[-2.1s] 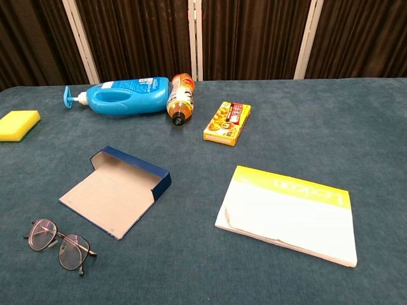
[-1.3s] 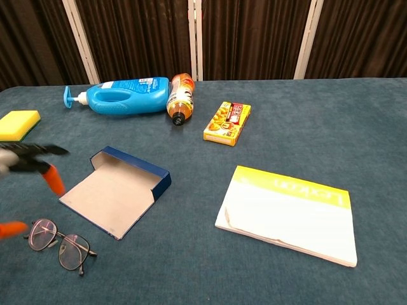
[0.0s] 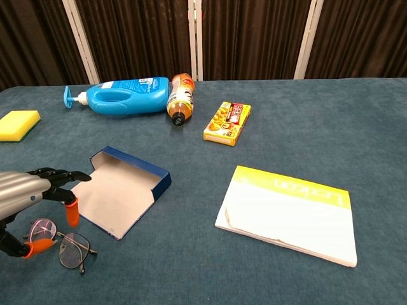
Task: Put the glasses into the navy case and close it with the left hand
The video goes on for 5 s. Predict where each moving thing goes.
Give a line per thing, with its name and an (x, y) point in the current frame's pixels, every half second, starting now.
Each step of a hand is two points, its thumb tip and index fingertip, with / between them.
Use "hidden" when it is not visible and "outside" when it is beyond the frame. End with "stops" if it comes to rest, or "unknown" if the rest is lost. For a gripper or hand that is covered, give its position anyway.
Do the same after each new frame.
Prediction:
thin-framed glasses: (60, 243) (60, 243) (57, 246) (62, 222) (96, 184) (112, 184) (117, 185) (118, 185) (121, 184) (132, 178) (137, 173)
navy glasses case: (116, 191) (116, 191) (116, 191) (116, 191) (116, 191) (116, 191) (116, 191) (116, 191) (118, 190) (125, 187) (125, 187)
left robot hand: (54, 242)/(74, 227) (55, 241)/(67, 234) (56, 237)/(60, 237) (63, 212)/(67, 213) (95, 175)/(98, 177) (110, 177)/(113, 178) (99, 182)/(126, 123) (105, 188)/(138, 122) (115, 187)/(148, 127) (132, 180)/(162, 122) (138, 174)/(165, 118)

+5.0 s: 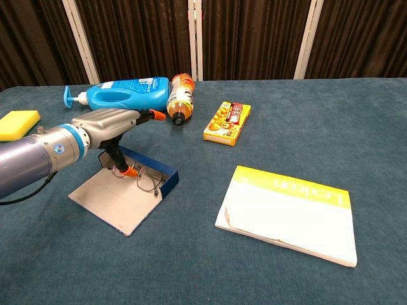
thin-framed glasses: (137, 173) (137, 173) (137, 173) (137, 173) (137, 173) (138, 173) (142, 169) (139, 171) (117, 184) (84, 194) (80, 203)
navy glasses case: (125, 187) (125, 187) (125, 187) (125, 187) (125, 187) (126, 186) (131, 178) (131, 176) (114, 185) (79, 195) (79, 201)
left robot hand: (138, 174)/(165, 118) (112, 178)/(147, 115) (86, 199)/(119, 159) (88, 214)/(118, 182) (93, 217)/(120, 186) (95, 213)/(121, 187) (99, 196)/(122, 185) (102, 184)/(119, 182) (86, 178)/(95, 183) (51, 179)/(58, 187) (67, 185)/(77, 188)

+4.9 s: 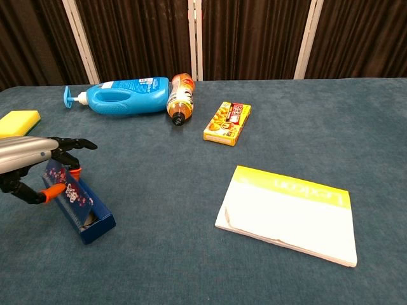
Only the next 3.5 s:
navy glasses case: (78, 201) (82, 200) (83, 201) (83, 201) (83, 200) (82, 194) (84, 197) (84, 198)
left robot hand: (65, 186)/(74, 189) (71, 185)/(87, 185) (68, 186)/(108, 132) (56, 220)/(113, 163) (69, 219)/(112, 184) (74, 210)/(98, 182) (66, 194)/(111, 136) outside

